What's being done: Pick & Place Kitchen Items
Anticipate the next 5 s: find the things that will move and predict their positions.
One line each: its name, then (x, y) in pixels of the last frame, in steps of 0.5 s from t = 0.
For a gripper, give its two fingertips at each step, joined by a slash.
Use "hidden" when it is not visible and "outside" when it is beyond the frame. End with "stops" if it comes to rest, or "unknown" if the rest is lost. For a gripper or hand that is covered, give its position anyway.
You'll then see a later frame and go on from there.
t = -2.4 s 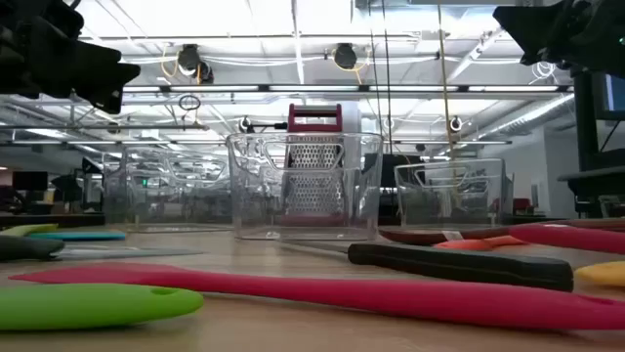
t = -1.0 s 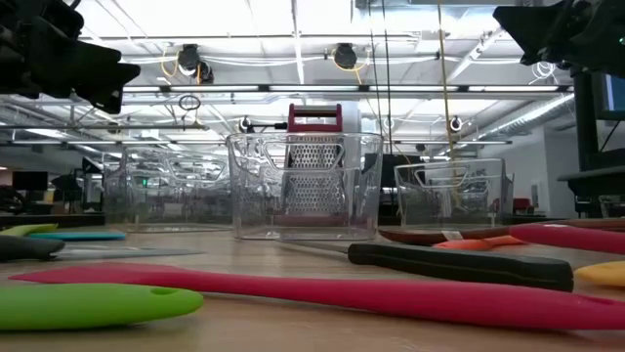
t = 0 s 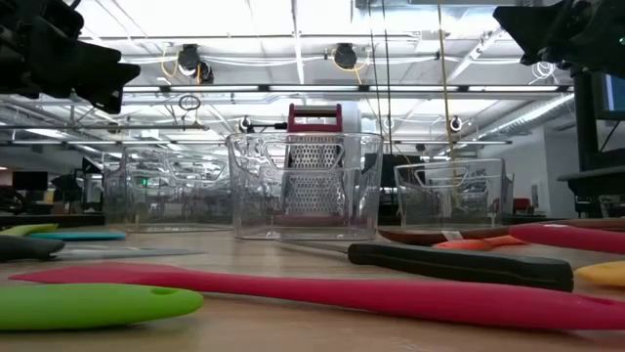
robot's left gripper: (140, 72)/(122, 60) (140, 72)/(122, 60) (140, 72)/(122, 61) (140, 72)/(122, 60) (147, 65)/(132, 53) (147, 65)/(132, 53) (147, 65)/(132, 53) (147, 66)/(133, 54) (147, 75)/(133, 64) (145, 91)/(130, 81) (144, 91)/(129, 80)
robot's right gripper: (493, 28)/(493, 28) (493, 28)/(493, 28) (493, 28)/(493, 28) (493, 28)/(493, 28) (493, 28)/(493, 28) (493, 28)/(493, 28) (493, 29)/(492, 29) (487, 44)/(487, 45) (499, 37)/(498, 38) (473, 61)/(472, 61) (494, 78)/(493, 79)

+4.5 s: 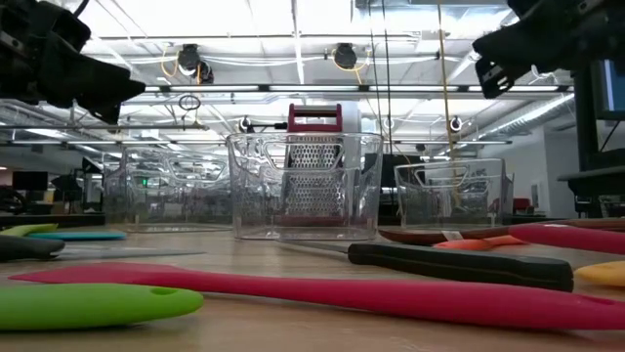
robot's right gripper: (473, 61)/(472, 61) (494, 78)/(493, 79) (580, 150)/(569, 162) (604, 172)/(596, 186) (602, 212)/(598, 221) (597, 238)/(593, 244) (586, 223)/(582, 234) (575, 223)/(574, 234) (566, 223)/(566, 233) (569, 223)/(568, 233) (572, 242)/(570, 250)

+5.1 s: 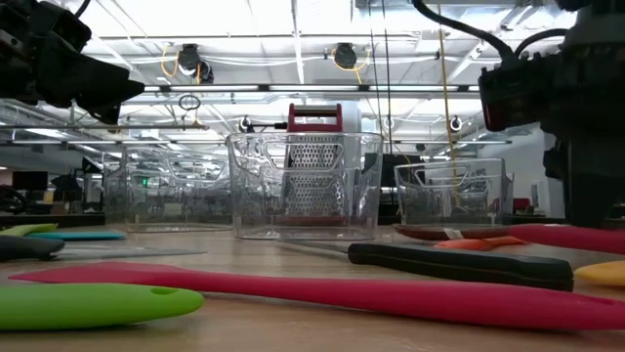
dark wooden spoon: (508, 231) (501, 232) (494, 230) (498, 204) (496, 78) (528, 15) (486, 9) (427, 13) (379, 11) (347, 5) (346, 3)
clear plastic bin: (305, 186) (303, 186) (293, 186) stops
robot's left gripper: (144, 93)/(129, 82) (144, 93)/(129, 82) (144, 93)/(129, 82) (145, 85)/(130, 72) (146, 79)/(131, 65) (146, 78)/(132, 62) (147, 54)/(132, 35) (163, 44)/(152, 26) (189, 37)/(180, 18) outside outside
robot's right gripper: (574, 250)/(572, 258) (560, 256)/(560, 260) (554, 256)/(554, 257) (601, 246)/(601, 246) (604, 104)/(601, 111) (487, 4)/(483, 12) outside (408, 25)/(409, 26) (383, 51)/(386, 51) (369, 61)/(372, 61) (365, 57)/(368, 57)

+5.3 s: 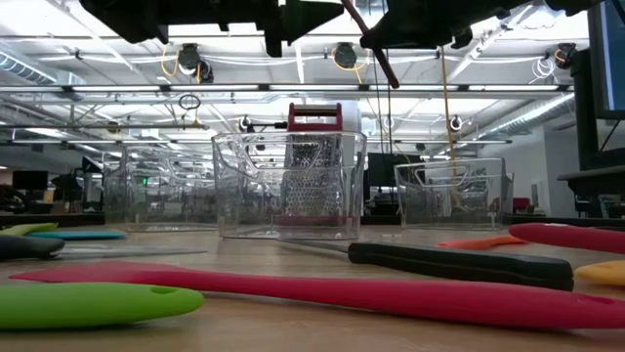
dark wooden spoon: (345, 2) (342, 2) (342, 3) (343, 13) (329, 32) (280, 47) (230, 77) (203, 114) (181, 135) (165, 141) (158, 145)
robot's left gripper: (343, 8)/outside (344, 11)/outside (346, 14)/outside (353, 3)/(354, 1) (343, 51)/(344, 50) (286, 68)/(287, 67) (228, 101)/(229, 101) (199, 134)/(201, 134) (198, 145)/(199, 145) (164, 157)/(165, 156) (174, 153)/(176, 152)
robot's right gripper: (364, 56)/(367, 57) (355, 51)/(358, 52) (348, 41)/(350, 43) (339, 48)/(342, 50) (335, 49)/(341, 52) (364, 25)/(371, 28) (412, 0)/(412, 1) (458, 22)/(458, 22) (464, 50)/(464, 50) (467, 62)/(467, 62) (467, 62)/(467, 62)

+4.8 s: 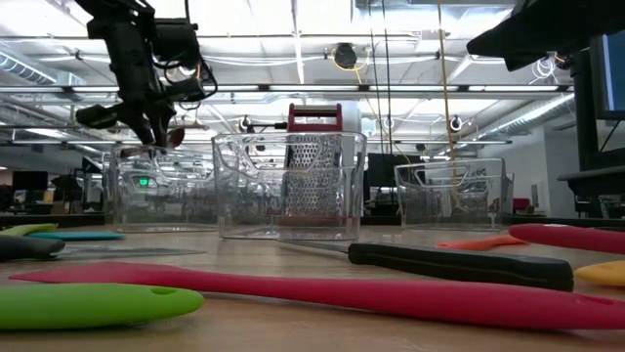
dark wooden spoon: (155, 145) (162, 146) (169, 148) (170, 149) (156, 145) (157, 151) (161, 180) (164, 196) (166, 205) (167, 214) (168, 222)
robot's left gripper: (160, 158)/(162, 157) (174, 143)/(176, 142) (167, 168)/(168, 167) (168, 157)/(169, 156) (158, 162)/(159, 161) (157, 169)/(159, 169) (157, 195)/(158, 195) (156, 215)/(158, 215) (155, 215)/(164, 215) (161, 195)/(176, 193) (170, 124)/(183, 116)

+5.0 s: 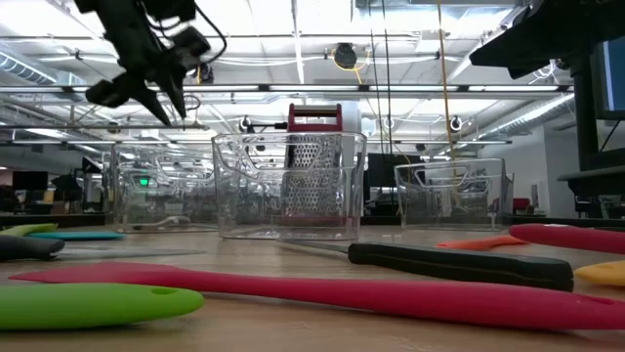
robot's left gripper: (170, 124)/(183, 116) (181, 93)/(188, 82) (203, 26)/(203, 24) (187, 38)/(186, 36) (158, 58)/(157, 57) (158, 66)/(156, 64) (158, 64)/(157, 62) (161, 66)/(160, 66) (161, 67)/(160, 65) (161, 67)/(160, 65) (164, 69)/(163, 68)
robot's right gripper: (470, 72)/(470, 72) (470, 72)/(470, 72) (485, 67)/(485, 67) (508, 73)/(508, 73) (489, 123)/(489, 123) (522, 175)/(512, 171) (603, 222)/(535, 197) (604, 260)/(541, 230) (554, 269)/(507, 238) (580, 280)/(527, 248) (552, 278)/(501, 247)

